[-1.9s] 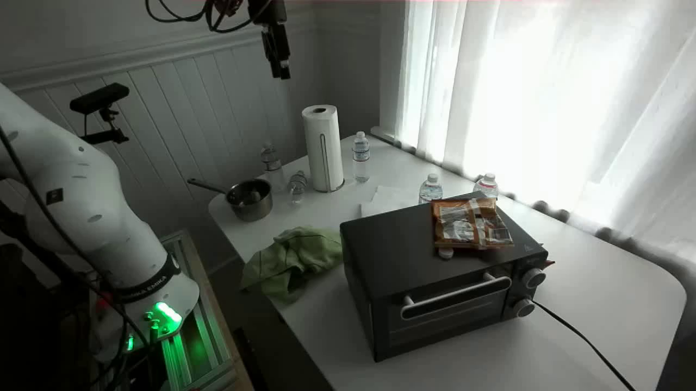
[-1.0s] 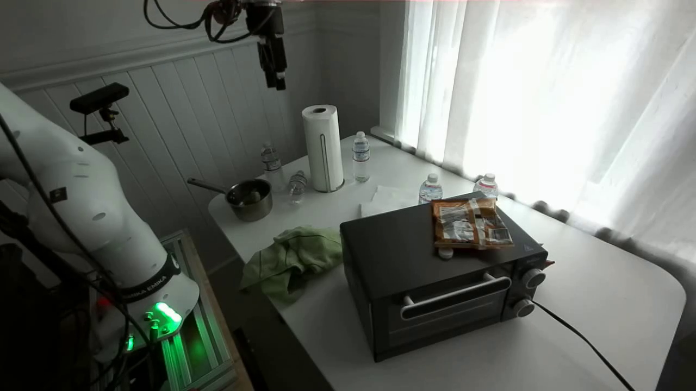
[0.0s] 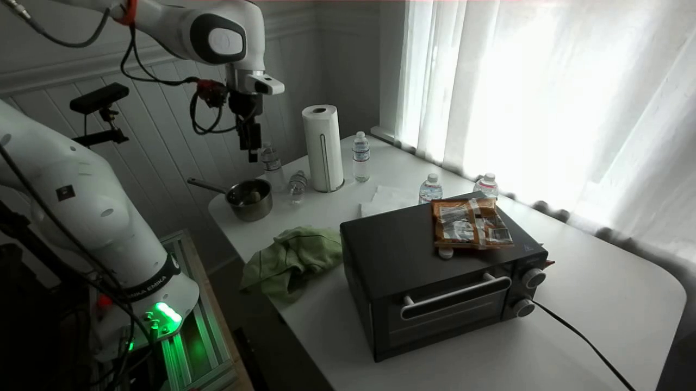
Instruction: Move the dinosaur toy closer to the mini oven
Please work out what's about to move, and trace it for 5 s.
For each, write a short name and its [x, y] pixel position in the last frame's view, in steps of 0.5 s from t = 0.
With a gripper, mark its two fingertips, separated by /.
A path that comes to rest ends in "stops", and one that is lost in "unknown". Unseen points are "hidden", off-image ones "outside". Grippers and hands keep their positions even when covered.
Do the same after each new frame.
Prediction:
gripper: [254, 161]/[246, 150] [254, 166]/[246, 154] [249, 178]/[240, 166] [247, 188]/[239, 173] [249, 192]/[244, 180] [256, 196]/[251, 187] [259, 200]/[254, 191] stops

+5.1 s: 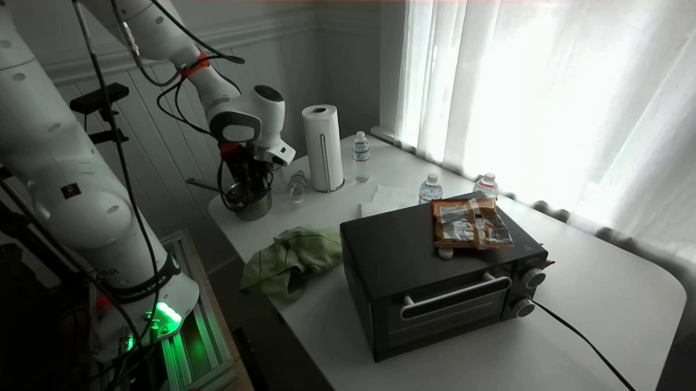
green dinosaur toy: [250, 200] [249, 197] [247, 189] [248, 175] [257, 162] [273, 164] [295, 172] [327, 179] [332, 179] [350, 175] [378, 176]
gripper: [258, 198]/[255, 194] [257, 197]/[255, 193] [252, 185]/[250, 181] [248, 166]/[246, 162] [254, 154]/[252, 149] [272, 159]/[272, 153] [286, 172]/[287, 166] [317, 182]/[320, 176] [318, 184]/[321, 178] [335, 177]/[339, 171] [367, 178]/[371, 173]

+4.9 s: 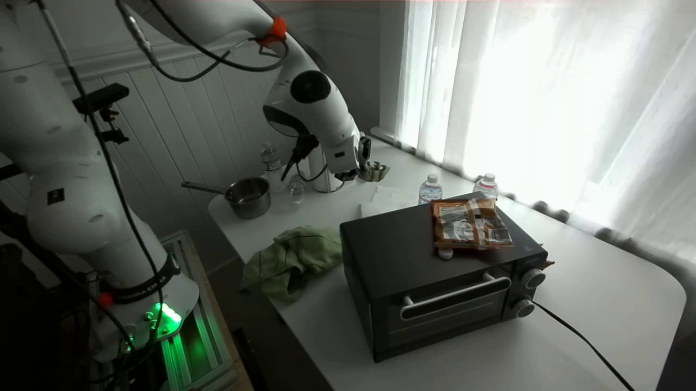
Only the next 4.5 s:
green dinosaur toy: [373, 173] [393, 186] [405, 197] stops
gripper: [359, 177]/[363, 171] [380, 190]/[384, 186] [391, 203]/[395, 198] [394, 208]/[398, 203] [388, 218]/[400, 203] [385, 222]/[401, 203] [388, 216]/[404, 194] [373, 210]/[383, 186] [367, 175]/[368, 149] [373, 148]/[367, 121]

